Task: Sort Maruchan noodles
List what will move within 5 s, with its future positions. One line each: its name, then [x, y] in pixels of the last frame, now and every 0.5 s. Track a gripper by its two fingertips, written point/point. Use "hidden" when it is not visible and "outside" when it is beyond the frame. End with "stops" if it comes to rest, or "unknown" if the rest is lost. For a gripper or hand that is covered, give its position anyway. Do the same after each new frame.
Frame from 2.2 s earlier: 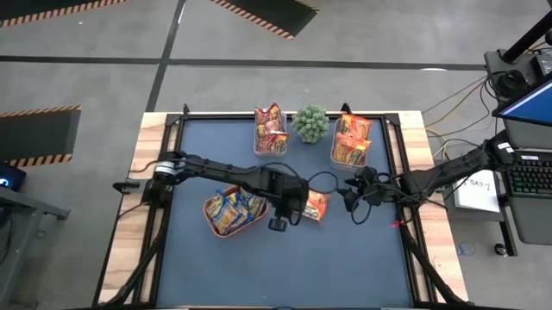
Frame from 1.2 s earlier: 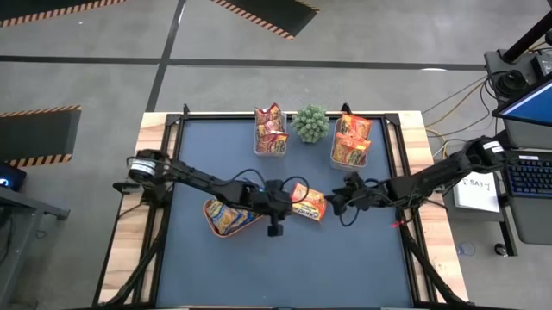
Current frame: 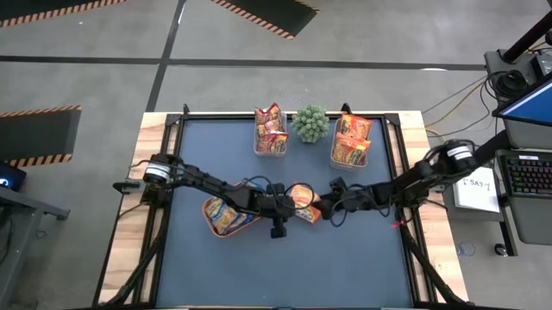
orange noodle packet: [305, 202] [302, 201] [299, 199] [302, 188] [313, 174] [328, 164] [344, 154] [346, 152] stops
robot's left gripper: [291, 212]/[291, 214] [290, 212]/[290, 214] [291, 213]/[291, 215] [294, 207]/[294, 209] [291, 207]/[291, 210] [291, 207]/[291, 209] [291, 205]/[291, 208] [292, 205]/[292, 208] [292, 206]/[292, 208] [291, 208]/[291, 211] [274, 211]/[274, 214]
robot's right gripper: [310, 205]/[316, 200] [305, 202]/[309, 197] [306, 198]/[306, 198] [311, 189]/[311, 189] [329, 167]/[329, 167] [349, 151]/[349, 151] [356, 153]/[357, 152] [354, 155]/[355, 154] [353, 155]/[354, 154] [354, 154]/[361, 148] [362, 158]/[364, 156]

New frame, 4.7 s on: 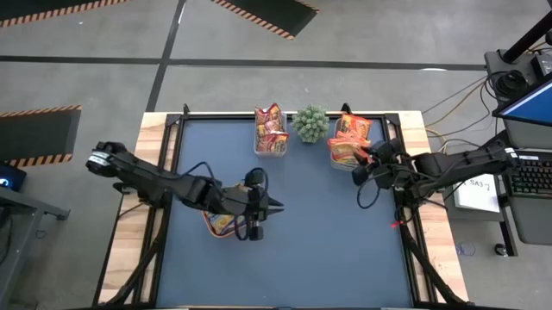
robot's left gripper: [283, 206]/[284, 208] [272, 210]/[272, 212] [271, 206]/[272, 208] [267, 193]/[267, 196] [265, 193]/[265, 196] [265, 194]/[265, 196] [249, 194]/[250, 197] [223, 180]/[224, 183] [213, 176]/[213, 178] stops
robot's right gripper: [354, 153]/[360, 148] [364, 160]/[364, 160] [355, 169]/[355, 169] [354, 142]/[354, 142] [359, 149]/[359, 149] [359, 154]/[359, 154] [355, 151]/[355, 151] [346, 172]/[346, 172] [351, 180]/[351, 180] stops

